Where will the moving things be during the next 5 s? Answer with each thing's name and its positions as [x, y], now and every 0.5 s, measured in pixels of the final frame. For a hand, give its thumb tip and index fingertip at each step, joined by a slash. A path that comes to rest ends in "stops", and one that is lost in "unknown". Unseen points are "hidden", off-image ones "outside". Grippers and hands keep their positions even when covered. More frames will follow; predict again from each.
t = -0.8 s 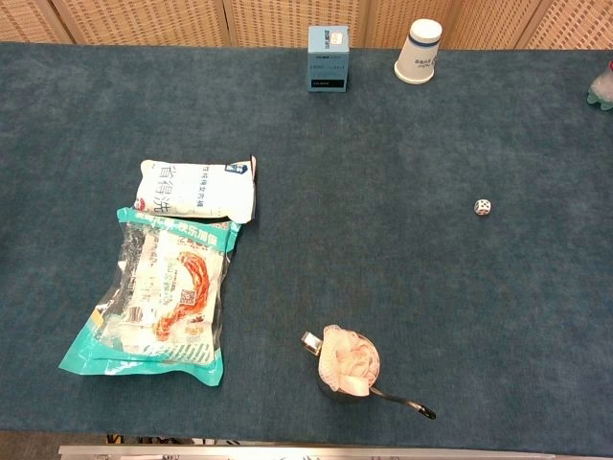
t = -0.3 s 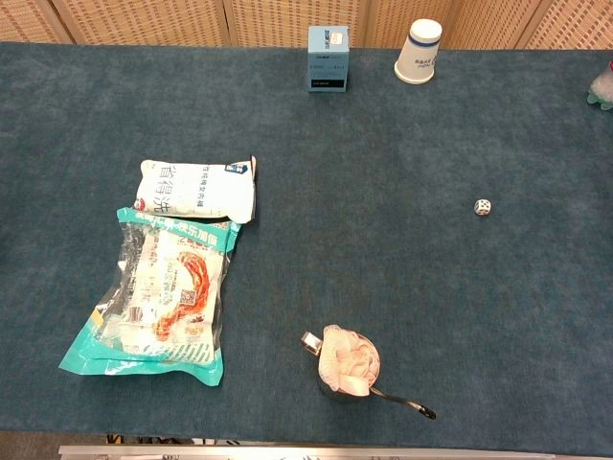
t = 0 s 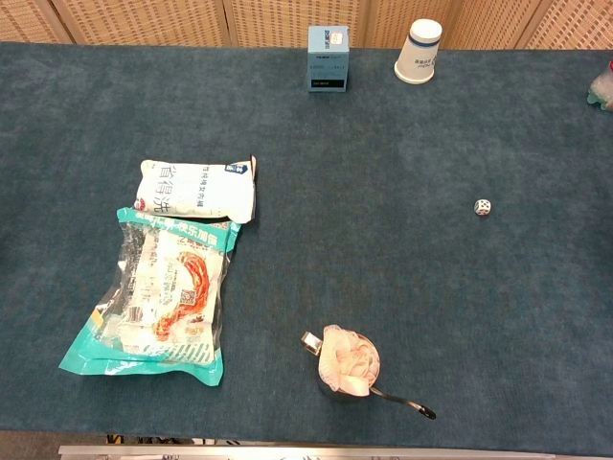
small white die: [483, 207] [483, 207] [483, 207] [483, 207] [483, 207] [483, 207] [483, 207] [488, 207] [498, 208] stops
five-fingered robot hand: outside [530, 163]/[497, 126] [473, 119]/[446, 142] [466, 149]/[452, 177] [478, 164]/[467, 193] [479, 174]/[470, 201] [479, 177]/[470, 204] [491, 178]/[482, 205] [511, 176]/[500, 203] [518, 185]/[505, 212] [520, 192]/[507, 219]

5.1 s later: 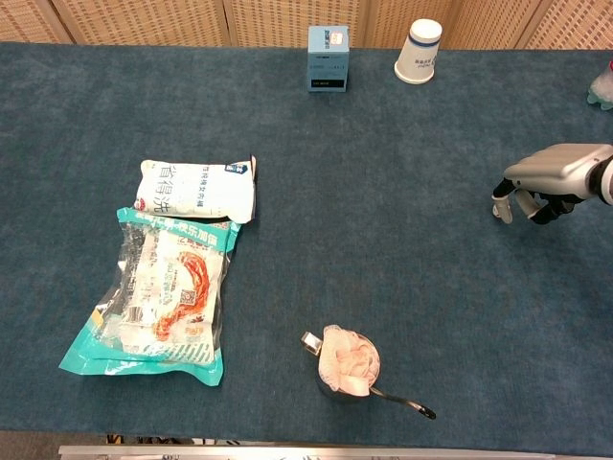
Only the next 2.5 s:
small white die: [500, 210] [500, 209] [502, 206] [504, 200] [504, 195] [504, 195]
five-fingered robot hand: [520, 194]/[508, 220] [520, 196]/[509, 223] [522, 192]/[512, 217] [528, 183]/[515, 206] [531, 175]/[518, 199] [548, 160]/[528, 184]

